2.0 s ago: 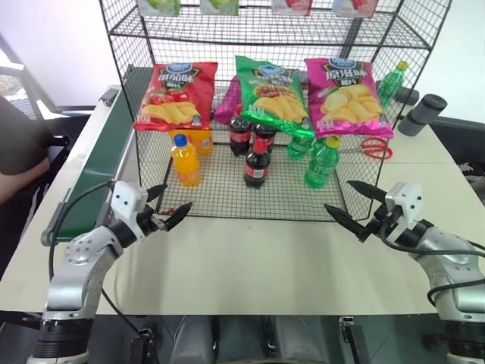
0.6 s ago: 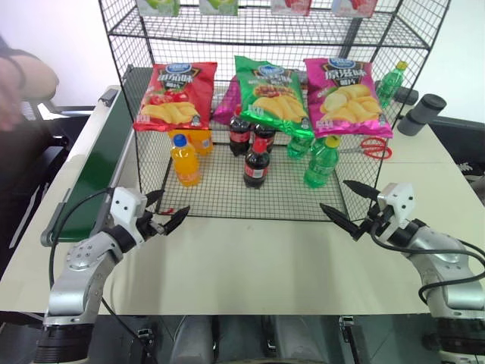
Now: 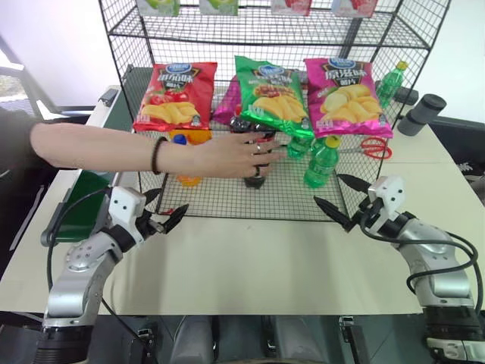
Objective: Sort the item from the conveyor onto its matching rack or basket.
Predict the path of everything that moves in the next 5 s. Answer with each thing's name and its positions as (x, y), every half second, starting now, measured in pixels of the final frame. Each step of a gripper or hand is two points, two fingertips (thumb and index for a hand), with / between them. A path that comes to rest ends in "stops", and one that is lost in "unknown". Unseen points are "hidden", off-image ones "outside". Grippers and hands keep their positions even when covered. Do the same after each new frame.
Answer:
cola bottle with red cap: (257, 165) (238, 182) (70, 81) (97, 55) (124, 58) (119, 68) (113, 80) (105, 94) (95, 111) (84, 130) (72, 152)
left gripper: (162, 188)/(189, 204) (161, 189)/(187, 205) (162, 185)/(189, 200) (125, 175)/(158, 184) (69, 176)/(108, 173) (63, 179)/(102, 173) (65, 182)/(105, 177) (65, 187)/(104, 181) (67, 185)/(106, 179) (62, 187)/(100, 180) (62, 187)/(99, 181)
right gripper: (313, 196)/(337, 174) (312, 198)/(337, 176) (309, 195)/(332, 172) (298, 189)/(321, 167) (287, 189)/(309, 167) (281, 188)/(303, 168) (277, 191)/(299, 174) (272, 194)/(293, 173) (269, 199)/(289, 177) (264, 205)/(284, 180) (264, 205)/(283, 180)
human hand: (261, 141)/(279, 144) (229, 159)/(245, 154) (49, 41)/(67, 43) (78, 31)/(93, 24) (105, 34)/(122, 28) (26, 67)/(25, 74) outside outside outside outside outside

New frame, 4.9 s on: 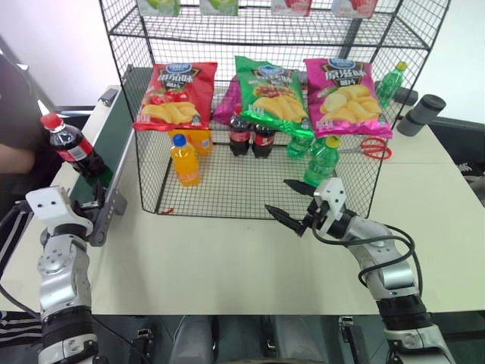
cola bottle with red cap: (74, 148) (64, 169) (58, 178) (117, 171) (206, 184) (245, 195) (249, 200) (250, 190) (251, 175) (251, 163) (252, 163)
left gripper: (62, 187)/(99, 180) (64, 187)/(95, 182) (56, 186)/(88, 179) (116, 178)/(148, 183) (206, 187)/(225, 208) (245, 193)/(255, 221) (249, 198)/(259, 226) (227, 196)/(241, 221) (199, 192)/(219, 215) (177, 189)/(202, 209) (180, 187)/(204, 208)
right gripper: (264, 205)/(283, 180) (264, 205)/(283, 180) (262, 205)/(281, 180) (256, 205)/(272, 179) (247, 211)/(261, 182) (242, 213)/(255, 185) (238, 212)/(251, 188) (237, 197)/(252, 178) (237, 179)/(255, 165) (236, 164)/(258, 155) (246, 170)/(268, 157)

